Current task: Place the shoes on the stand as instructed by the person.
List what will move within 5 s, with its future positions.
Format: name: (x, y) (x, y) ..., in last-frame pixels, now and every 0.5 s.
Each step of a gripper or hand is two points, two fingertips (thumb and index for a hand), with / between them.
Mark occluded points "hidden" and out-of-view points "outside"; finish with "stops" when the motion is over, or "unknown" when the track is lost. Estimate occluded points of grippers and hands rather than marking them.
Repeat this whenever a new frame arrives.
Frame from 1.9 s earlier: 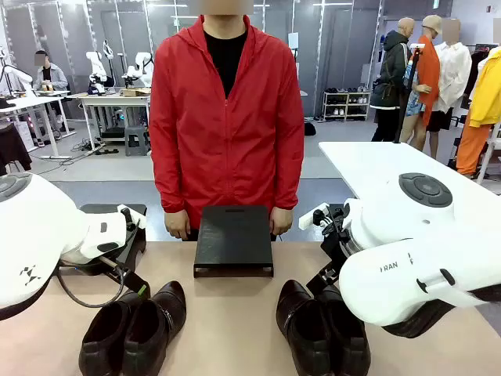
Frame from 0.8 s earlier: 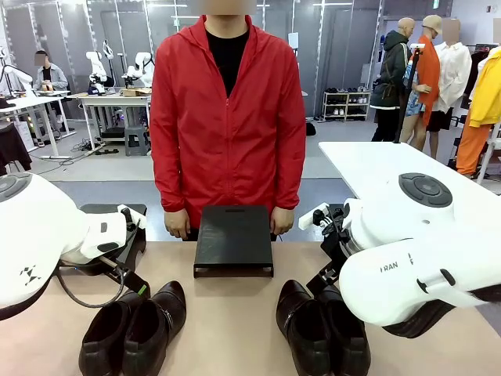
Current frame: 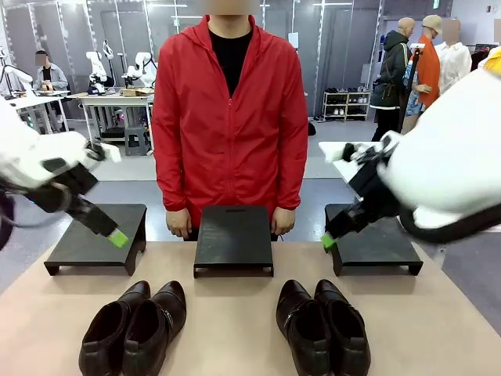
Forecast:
hand on the left: (190, 232)/(186, 239) (193, 231)/(190, 238) (199, 232)/(196, 239) (212, 225)/(207, 232) (187, 209)/(176, 216) (152, 191)/(135, 199) (134, 182)/(111, 190) (140, 187)/(115, 195) (148, 190)/(121, 198) (155, 185)/(127, 190) (159, 180)/(131, 185)
hand on the right: (272, 230)/(276, 235) (275, 230)/(279, 235) (282, 228)/(286, 233) (293, 230)/(297, 235) (287, 229)/(289, 234) (275, 227)/(276, 233) (268, 228)/(269, 234) (269, 231)/(271, 237) (274, 235)/(278, 240) (290, 238)/(294, 243) (296, 239)/(300, 244)
robot's left gripper: (122, 243)/(103, 230) (0, 224)/(11, 227) outside outside outside outside outside outside outside (72, 239)/(42, 249) (119, 275)/(75, 276)
robot's right gripper: (354, 230)/(326, 241) (440, 219)/(430, 203) outside outside stops

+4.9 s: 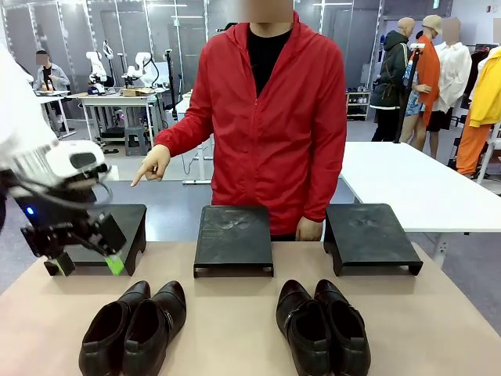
pair of black dress shoes: (132, 331) (132, 331) (132, 331) (132, 331) (132, 331) (132, 331) (132, 331) (132, 328) (93, 267) (64, 239) (54, 232)
robot's left gripper: (115, 267)/(73, 268) (130, 304)/(86, 306) (144, 312)/(102, 313) (147, 323)/(106, 323) (148, 335)/(107, 336) (133, 341)/(125, 341) (134, 341)/(124, 342) (131, 340)/(127, 340) (97, 275)/(93, 275) (44, 239)/(41, 239) (44, 246)/(41, 246)

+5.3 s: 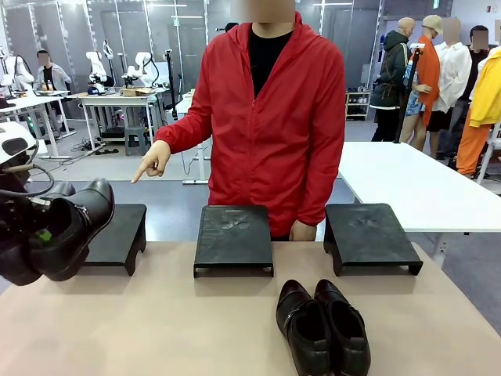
pair of black dress shoes: (53, 232) (69, 211) (84, 201) (94, 209) (99, 216) (101, 223) stops
hand on the left: (160, 175)/(132, 183) (160, 174)/(132, 181) (161, 172)/(134, 179) (163, 169)/(136, 176) (161, 168)/(133, 174) (160, 168)/(132, 175) (164, 168)/(143, 175) (222, 215)/(217, 223) (235, 221)/(230, 228) (240, 222)/(235, 229) (223, 226)/(218, 233)
hand on the right: (290, 240)/(294, 245) (290, 240)/(295, 245) (290, 240)/(295, 245) (290, 240)/(295, 245) (290, 240)/(294, 245) (290, 240)/(295, 245) (290, 240)/(295, 245) (298, 239)/(303, 244) (322, 236)/(326, 242) (326, 235)/(330, 241) (311, 235)/(315, 240)
robot's left gripper: (45, 242)/(42, 242) (67, 216)/(64, 216) (80, 208)/(77, 208) (90, 214)/(87, 214) (95, 221)/(92, 221) (100, 228)/(92, 228) (109, 221)/(79, 220) (105, 213)/(73, 213) (106, 217)/(75, 217) (106, 216)/(75, 216) (101, 212)/(70, 212)

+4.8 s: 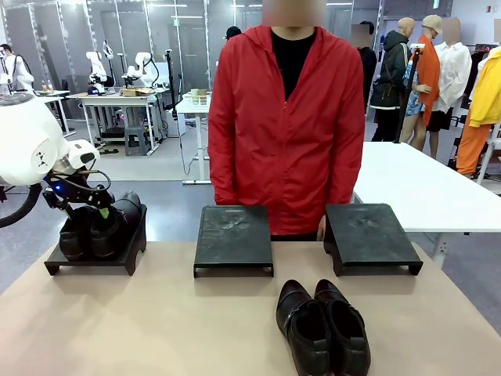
hand on the left: (236, 222)/(231, 230) (204, 231)/(199, 238) (195, 236)/(190, 243) (196, 236)/(191, 243) (205, 235)/(200, 243) (207, 238)/(202, 245) (198, 241)/(193, 248) (189, 242)/(183, 250) (189, 242)/(183, 250) (199, 240)/(193, 247) (209, 238)/(203, 245)
hand on the right: (318, 237)/(322, 243) (301, 231)/(305, 236) (286, 224)/(289, 230) (280, 223)/(283, 228) (297, 192)/(303, 191) (349, 93)/(364, 74) (315, 167)/(335, 175) (310, 178)/(331, 191) (310, 174)/(331, 188) (314, 172)/(333, 187) (319, 170)/(337, 187)
robot's left gripper: (106, 216)/(75, 216) (78, 205)/(49, 212) outside outside outside stops
robot's right gripper: outside outside outside outside outside outside outside outside outside outside (496, 294)/(478, 282)

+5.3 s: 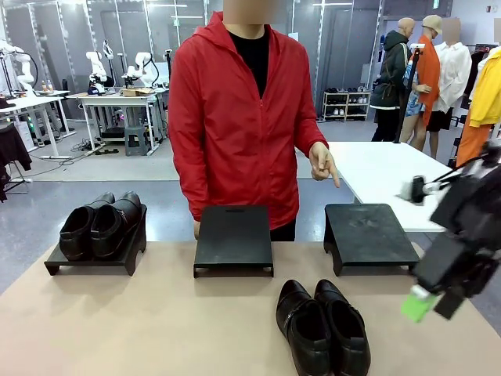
pair of black dress shoes: (323, 330) (323, 330) (323, 330) (323, 330) (323, 330) (323, 330) (325, 325) (329, 317) (350, 300) (396, 270) (414, 260)
robot's right gripper: (445, 315)/(415, 313) (388, 298)/(349, 303) (355, 279)/(314, 283) (347, 296)/(306, 302) (348, 311)/(307, 317) (333, 331)/(320, 333) (328, 342)/(327, 342) (327, 339)/(323, 339) (363, 293)/(359, 293) (421, 263)/(417, 263) (422, 267)/(417, 267)

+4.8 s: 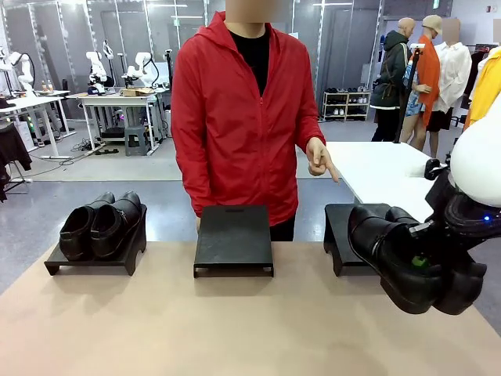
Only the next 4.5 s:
pair of black dress shoes: (415, 259) (413, 260) (406, 205) (391, 199) (382, 201) (378, 208) (374, 216) (372, 220) (370, 225) (371, 226)
hand on the right: (317, 164)/(337, 182) (316, 164)/(337, 182) (319, 162)/(341, 179) (323, 156)/(344, 171) (324, 155)/(345, 170) (323, 157)/(343, 173) (321, 159)/(342, 176) (320, 160)/(342, 177) (320, 160)/(338, 175) (312, 162)/(321, 168)
robot's right gripper: (422, 266)/(417, 266) (420, 266)/(416, 266) (410, 213)/(406, 212) (391, 204)/(388, 204) (384, 207)/(381, 207) (382, 216)/(379, 216) (378, 222)/(376, 222) (376, 225)/(373, 224) (383, 224)/(365, 223) (387, 219)/(363, 218)

